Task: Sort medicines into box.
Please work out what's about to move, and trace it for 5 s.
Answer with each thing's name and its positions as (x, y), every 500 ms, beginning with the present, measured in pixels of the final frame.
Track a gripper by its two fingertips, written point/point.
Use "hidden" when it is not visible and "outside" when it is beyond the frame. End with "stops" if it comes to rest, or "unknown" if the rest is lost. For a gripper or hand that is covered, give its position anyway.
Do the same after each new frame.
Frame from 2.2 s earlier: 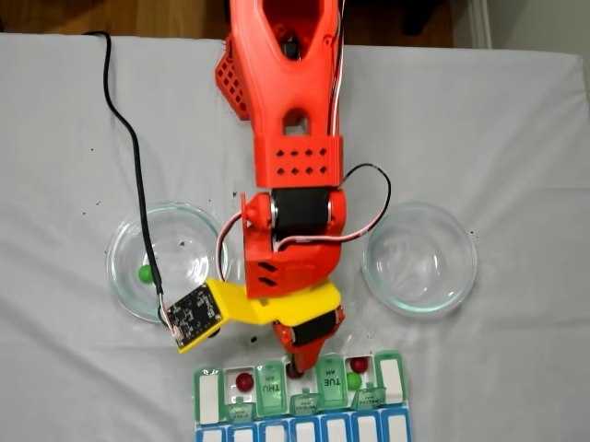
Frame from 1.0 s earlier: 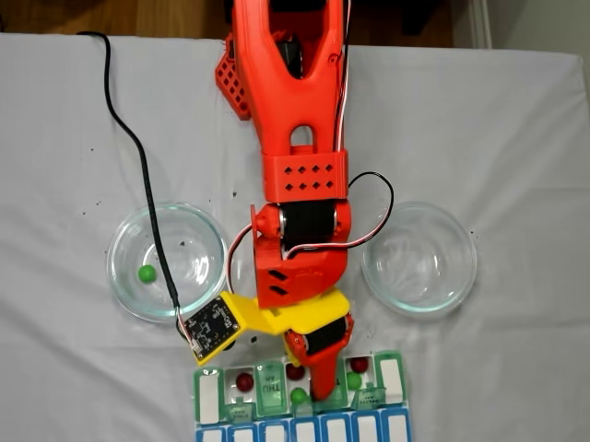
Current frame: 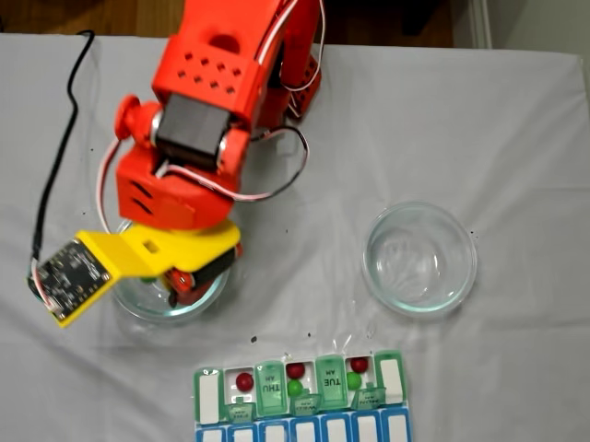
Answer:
green round pill: (147, 274) (147, 274) (147, 274) (147, 274) (147, 279) (153, 287) (154, 292) (170, 279) hidden hidden hidden
gripper: (178, 298)/(181, 301) (175, 266)/(193, 286) (165, 276)/(176, 288) (153, 266)/(164, 278) (151, 272)/(166, 287) (147, 282)/(163, 297) (147, 285)/(158, 295) (169, 265)/(176, 271) (212, 327)/(217, 336) (234, 377)/(238, 386) (239, 391)/(243, 400)

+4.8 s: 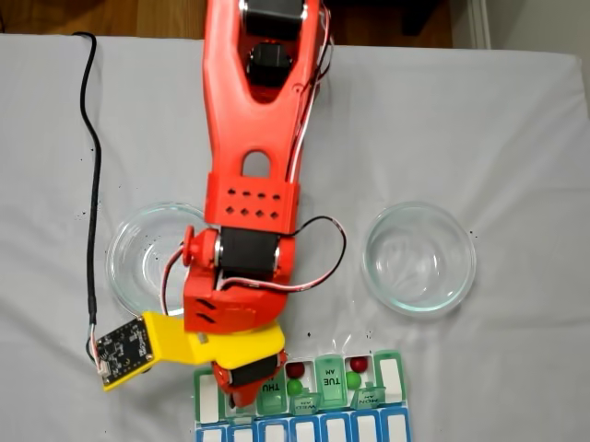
green MON pillbox lid: (369, 398) (369, 398) (369, 398) (369, 398) (369, 397) (368, 397) (366, 390) (362, 382) stops
gripper: (236, 389)/(240, 398) (241, 394)/(246, 403) (242, 398)/(252, 417) (298, 393)/(298, 393) (372, 431)/(372, 431) (380, 410)/(380, 410) (365, 380)/(365, 380) (357, 365)/(357, 365) (359, 338)/(359, 338) (352, 353)/(352, 353) (311, 426)/(311, 426)

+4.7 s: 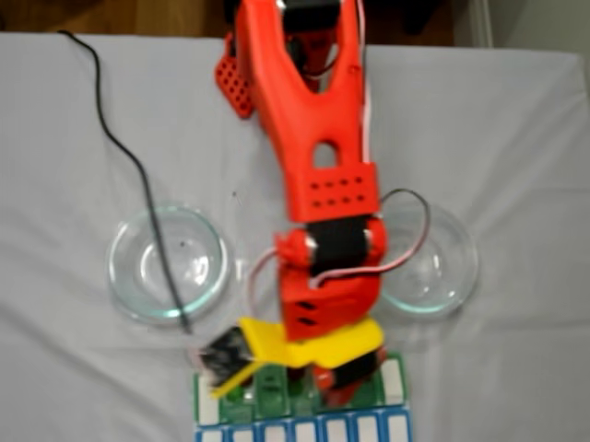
green WED pillbox lid: (305, 403) hidden (303, 399) (302, 388) stops
gripper: (330, 398)/(330, 398) (303, 427)/(303, 427) (308, 406)/(308, 406) (304, 369)/(304, 369) (315, 366)/(315, 366) (268, 419)/(268, 419) (234, 421)/(234, 421) (238, 405)/(238, 405) outside (254, 427)/(254, 427) (253, 410)/(253, 410)

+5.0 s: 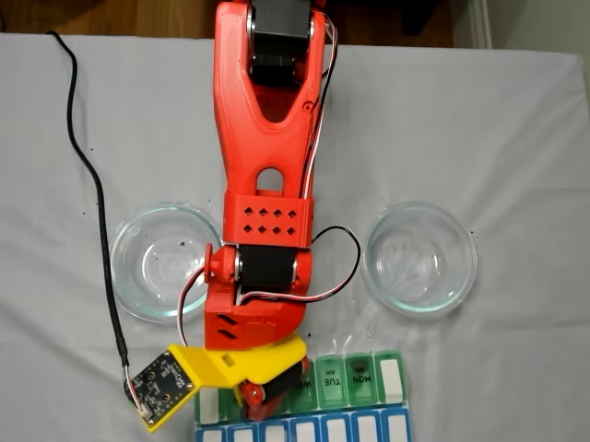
gripper: (253, 410)/(253, 410) (244, 384)/(244, 384) (237, 373)/(237, 373) (238, 369)/(238, 369) (277, 344)/(277, 344) (307, 236)/(307, 236) (292, 189)/(294, 190) (285, 190)/(287, 193) stops

